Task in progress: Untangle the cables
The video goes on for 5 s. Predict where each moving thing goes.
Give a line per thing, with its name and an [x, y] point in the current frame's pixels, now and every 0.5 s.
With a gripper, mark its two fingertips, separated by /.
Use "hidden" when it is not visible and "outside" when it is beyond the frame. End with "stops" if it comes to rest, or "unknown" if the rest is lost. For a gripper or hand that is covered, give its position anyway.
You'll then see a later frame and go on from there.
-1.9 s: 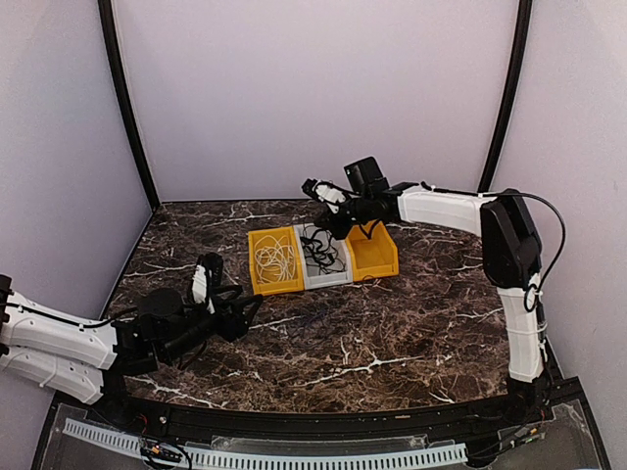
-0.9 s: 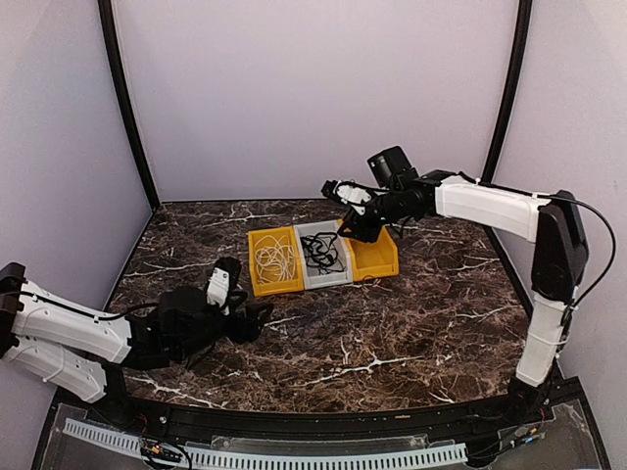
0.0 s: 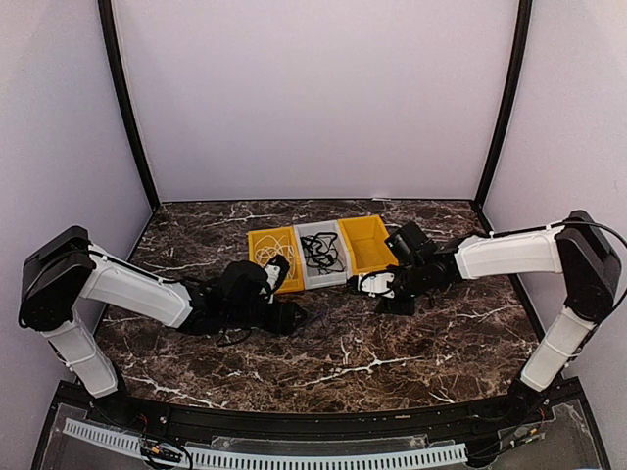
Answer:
short thin dark cable: [312, 323] [312, 323] [319, 313] [331, 277] [351, 235] [390, 119] [401, 157] [381, 203] [371, 237] [369, 241] [364, 244]
long thin dark blue cable: [312, 325] [312, 325] [316, 319] [326, 303] [333, 312] [335, 328] stops
robot's left gripper: [284, 311]/[306, 316] [282, 314]/[303, 319] [279, 302]/[300, 313] [318, 266]/[335, 285] [342, 297]/[344, 300] [342, 317]/[346, 322] [333, 282]/[348, 297] [298, 279]/[314, 290] [286, 279]/[303, 288] stops
robot's right gripper: [377, 312]/[377, 295] [368, 310]/[366, 294] [356, 285]/[356, 284] [343, 261]/[343, 261] [362, 200]/[362, 200] [421, 78]/[421, 77] [405, 145]/[405, 144] [389, 188]/[389, 188] [376, 216]/[376, 216] [372, 232]/[372, 232] [367, 248]/[368, 248]

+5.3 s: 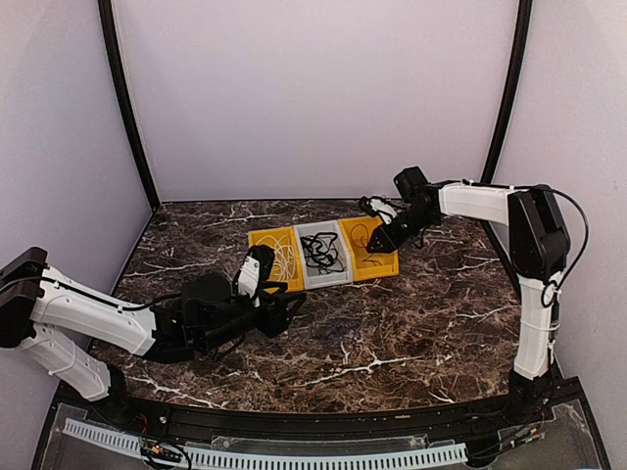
long thin dark blue cable: [335, 329] [335, 329] [335, 329] [335, 329] [331, 323] [328, 303] [337, 247] [384, 174] [409, 148] [387, 168] [403, 148]
robot's left gripper: [287, 286]/[305, 296] [289, 288]/[310, 299] [277, 296]/[296, 299] [273, 298]/[292, 299] [274, 300]/[292, 301] [311, 298]/[326, 315] [340, 304]/[345, 309] [339, 313]/[343, 317] [326, 323]/[330, 328] [328, 272]/[346, 289] [371, 268]/[378, 274]
robot's right gripper: [368, 250]/[374, 246] [380, 231]/[387, 221] [352, 315]/[350, 297] [341, 334]/[337, 317] [334, 321]/[334, 321] [315, 281]/[315, 281] [339, 214]/[339, 214] [409, 101]/[409, 101] [444, 47]/[444, 47] [415, 90]/[415, 90] [420, 80]/[420, 80]

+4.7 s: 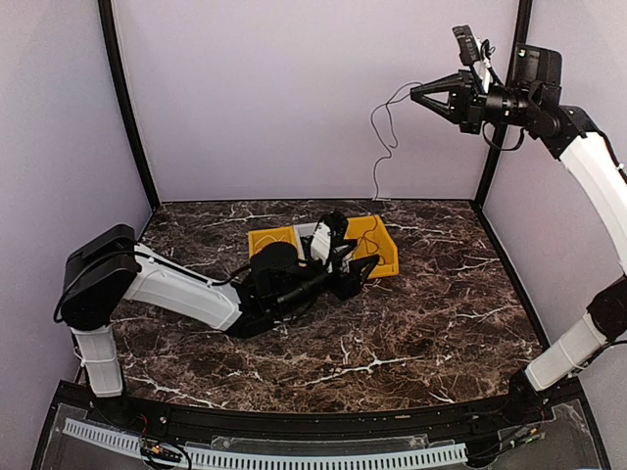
long thin dark blue cable: [383, 164] [417, 136] [441, 156] [412, 158] [413, 147] [411, 137] [392, 148] [381, 173] [374, 202] [368, 230] [368, 236]
robot's left gripper: [355, 243]/[376, 258] [366, 282]/[369, 284] [353, 301]/[360, 306] [331, 294]/[344, 303] [294, 312]/[308, 320] [295, 309]/[309, 317] [293, 312]/[308, 320] [296, 310]/[310, 318] [295, 312]/[309, 319] [294, 313]/[309, 320] [291, 316]/[305, 324]
robot's right gripper: [413, 95]/[412, 94] [450, 37]/[450, 37] [467, 27]/[467, 27] [442, 59]/[442, 59] [429, 61]/[429, 61] [429, 36]/[430, 35] [423, 33]/[423, 33] [406, 66]/[406, 66] [394, 142]/[395, 142] [378, 180]/[378, 179] [366, 195]/[366, 195]

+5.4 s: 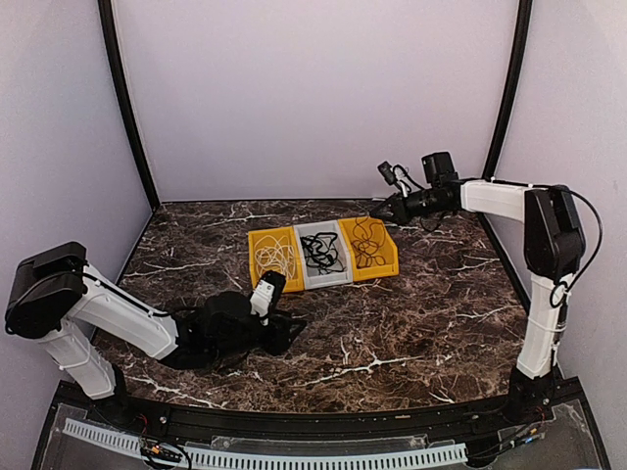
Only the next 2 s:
robot's left gripper: [291, 315]/[305, 323] [291, 313]/[305, 321] [285, 310]/[302, 318] [244, 273]/[272, 279] [191, 225]/[232, 230]
robot's right gripper: [371, 214]/[372, 214] [373, 226]/[373, 226] [367, 242]/[376, 235] [404, 202]/[426, 185] [442, 208]/[473, 198]

